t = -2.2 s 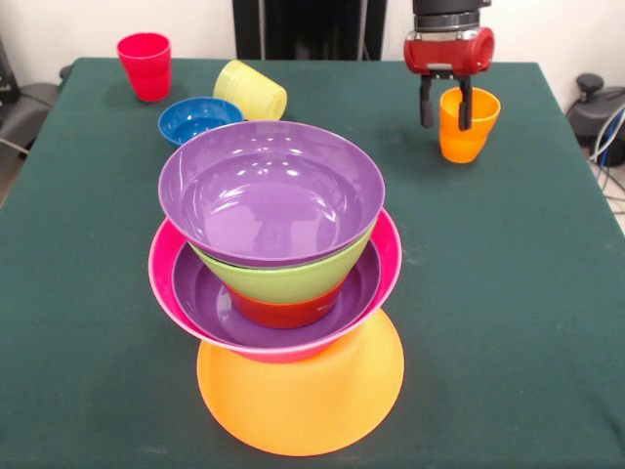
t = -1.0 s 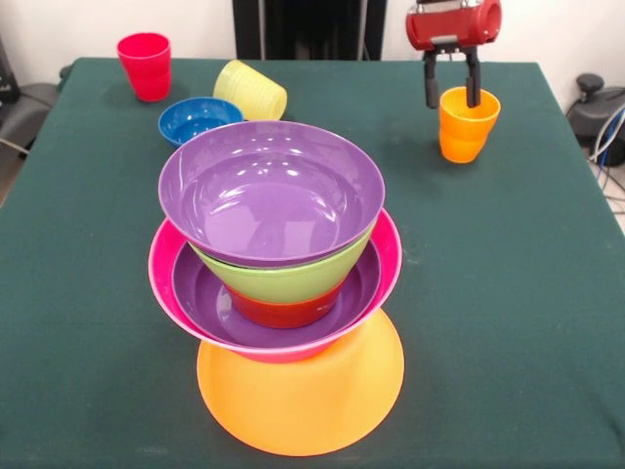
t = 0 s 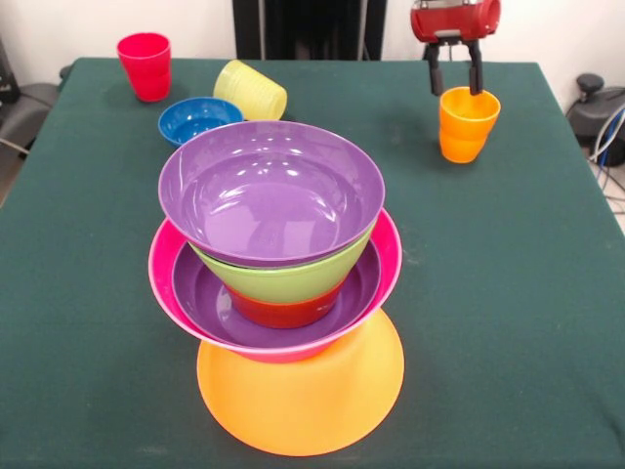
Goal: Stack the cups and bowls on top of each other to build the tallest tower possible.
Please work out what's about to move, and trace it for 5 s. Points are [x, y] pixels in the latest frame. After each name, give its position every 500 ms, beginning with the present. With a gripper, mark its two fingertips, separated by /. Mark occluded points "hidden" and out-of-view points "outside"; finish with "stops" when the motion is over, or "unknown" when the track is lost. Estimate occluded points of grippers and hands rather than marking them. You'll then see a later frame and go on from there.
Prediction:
orange cup: [468, 124] [468, 124] [468, 124] [466, 120] [459, 106] [464, 107] [450, 102] [435, 75] [452, 27] [451, 6] [426, 1]
gripper: [474, 93]/[445, 93] [468, 96]/[441, 95] [459, 97]/[432, 96] [456, 109]/[431, 106] [453, 115]/[436, 113] [449, 113]/[447, 113] [433, 102]/[433, 102] [417, 73]/[417, 73] [435, 17]/[435, 17] outside outside

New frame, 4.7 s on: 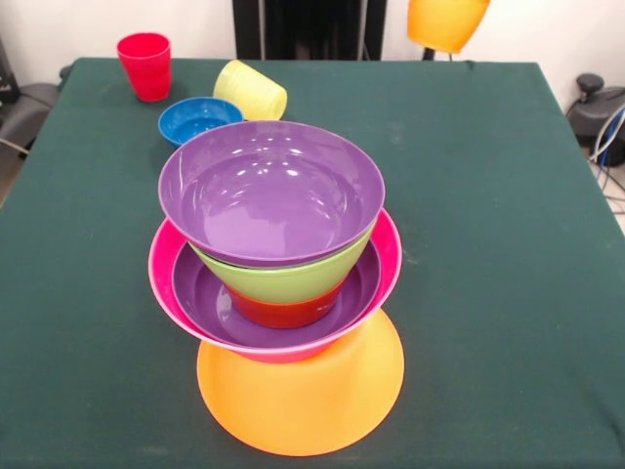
orange cup: [450, 0] [411, 2] [358, 28] [317, 86] [326, 127] [337, 152] [327, 172] [312, 171] [285, 159] [270, 148] [280, 142]
gripper: outside outside [337, 5]/[337, 5] [295, 79]/[295, 79] [315, 118]/[315, 118] [324, 141]/[324, 141] [313, 161]/[313, 161] [304, 167]/[304, 167] [273, 151]/[273, 151] [256, 139]/[256, 139] [266, 135]/[266, 135]

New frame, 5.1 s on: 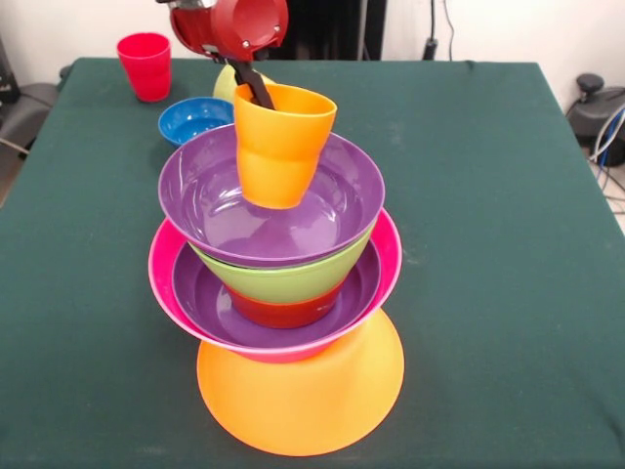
orange cup: [283, 142] [294, 143] [302, 144] [312, 149] [322, 158] [324, 162] [323, 163] [316, 166] [311, 167] [309, 166] [307, 164]
gripper: [273, 134]/[273, 134] [284, 135]/[284, 135] [288, 136]/[288, 136] [297, 140]/[297, 140] [310, 152]/[310, 152] [310, 153]/[310, 153] [309, 154]/[309, 154] [301, 157]/[301, 157] [297, 158]/[297, 158] [295, 157]/[295, 157] [292, 155]/[292, 155]

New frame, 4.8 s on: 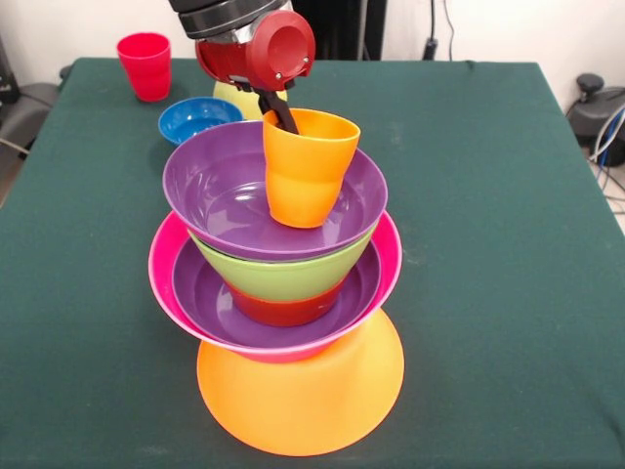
orange cup: [308, 165] [306, 163] [304, 160] [299, 156] [295, 156] [295, 157] [288, 153] [295, 145] [327, 149] stops
gripper: [293, 156]/[293, 156] [291, 155]/[291, 155] [288, 152]/[288, 152] [283, 147]/[283, 147] [295, 151]/[269, 143] [293, 150]/[266, 143] [253, 131]/[228, 124] [216, 109]/[195, 104] [210, 82]/[193, 77] [229, 57]/[210, 52] [251, 50]/[231, 47]

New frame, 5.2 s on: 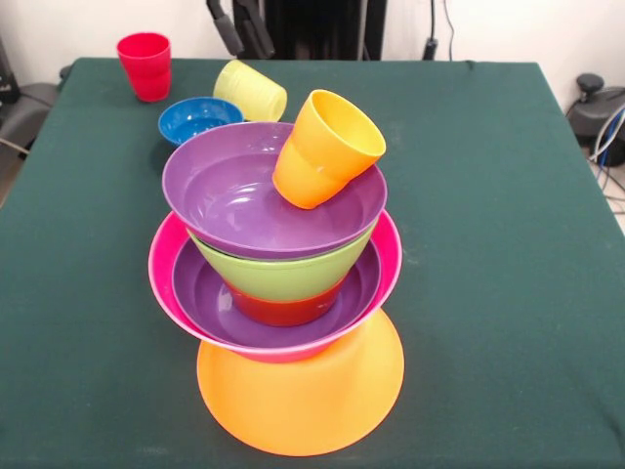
gripper: [265, 55]/[242, 52] [301, 58]/[272, 59] [309, 27]/[277, 30] [327, 25]/[292, 30] [392, 44]/[352, 50] [418, 78]/[378, 82] [414, 99]/[376, 101] [403, 106]/[365, 108] [385, 108]/[347, 110] [369, 116]/[333, 118] [355, 127]/[322, 126]

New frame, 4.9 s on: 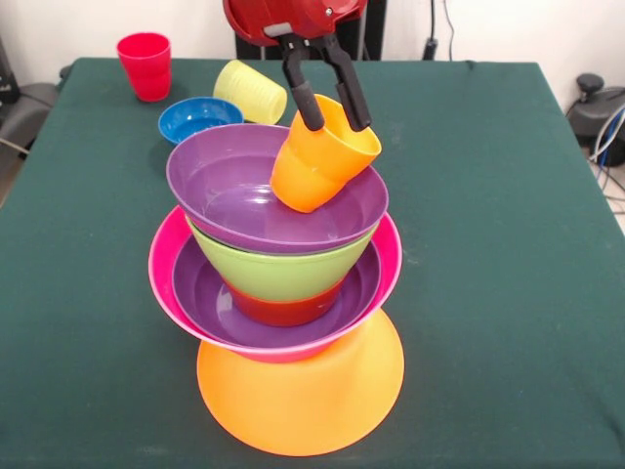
orange cup: [323, 152] [322, 153] [320, 153] [316, 154] [305, 156] stops
gripper: [356, 127]/[322, 126] [355, 128]/[321, 127] [353, 128]/[319, 127] [342, 127]/[309, 126] [331, 124]/[299, 124] [330, 124]/[298, 123] [262, 99]/[237, 98] [194, 60]/[177, 58] [219, 41]/[204, 39] [222, 48]/[210, 45] [216, 57]/[205, 53]

